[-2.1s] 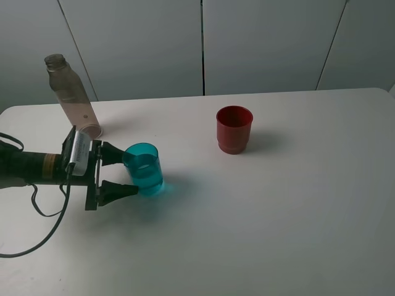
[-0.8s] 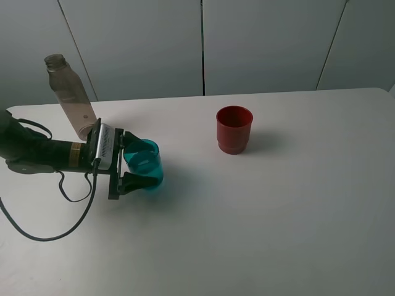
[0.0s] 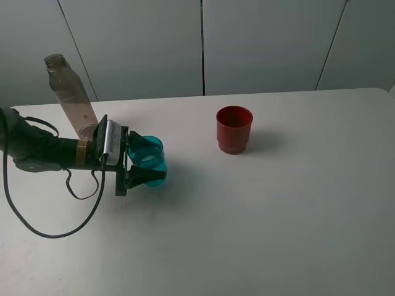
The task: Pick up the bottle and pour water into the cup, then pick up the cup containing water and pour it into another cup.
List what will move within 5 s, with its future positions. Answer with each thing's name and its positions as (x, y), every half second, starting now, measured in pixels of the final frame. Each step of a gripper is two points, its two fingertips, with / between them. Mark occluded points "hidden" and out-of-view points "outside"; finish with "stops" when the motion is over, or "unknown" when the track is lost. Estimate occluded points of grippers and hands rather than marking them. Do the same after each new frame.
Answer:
teal translucent cup: (148, 161) (148, 156) (149, 121) (175, 96) (196, 81) (206, 85) (211, 92) (214, 96) (214, 97) (214, 91) (214, 91)
black robot gripper: (166, 175)/(160, 146) (166, 167)/(160, 142) (168, 130)/(159, 107) (193, 105)/(182, 85) (212, 94)/(202, 73) (218, 101)/(212, 77) (219, 108)/(218, 82) (220, 113)/(221, 85) (220, 113)/(221, 85) (218, 108)/(222, 80) (217, 108)/(222, 80)

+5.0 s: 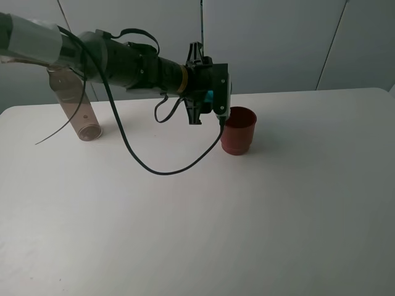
teal translucent cup: (214, 91) (218, 88) (219, 88) (219, 88) (221, 88) (221, 88) (221, 84) (223, 78) (225, 77) (228, 77) (231, 78)
black robot gripper: (217, 108)/(222, 80) (222, 105)/(227, 76) (221, 105)/(229, 76) (220, 105)/(230, 76) (220, 105)/(232, 76) (219, 104)/(232, 76) (219, 99)/(234, 71) (220, 93)/(236, 64) (220, 92)/(239, 63) (222, 91)/(243, 65) (223, 91)/(248, 67)

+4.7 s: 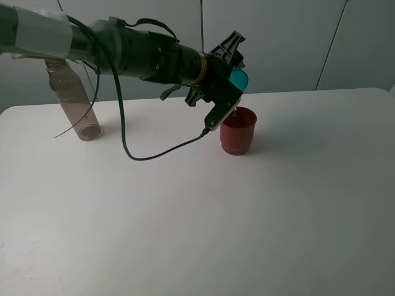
teal translucent cup: (229, 77) (232, 79) (236, 84) (239, 75) (218, 70) (173, 82) (163, 100) (157, 119) stops
black robot gripper: (222, 91)/(245, 65) (224, 91)/(250, 69) (229, 97)/(254, 73) (239, 92)/(250, 66) (229, 85)/(221, 63) (191, 86)/(175, 72) (182, 101)/(164, 90) (177, 118)/(159, 109) (176, 120)/(157, 111) (175, 121)/(153, 109) (172, 109)/(147, 96)

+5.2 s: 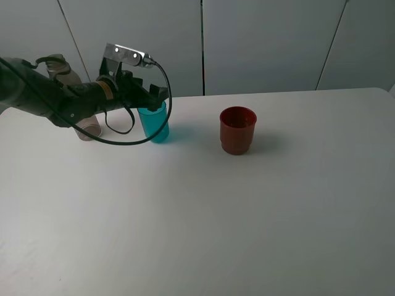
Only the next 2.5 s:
black robot gripper: (169, 92)/(142, 81) (133, 33)/(116, 13) outside outside outside outside

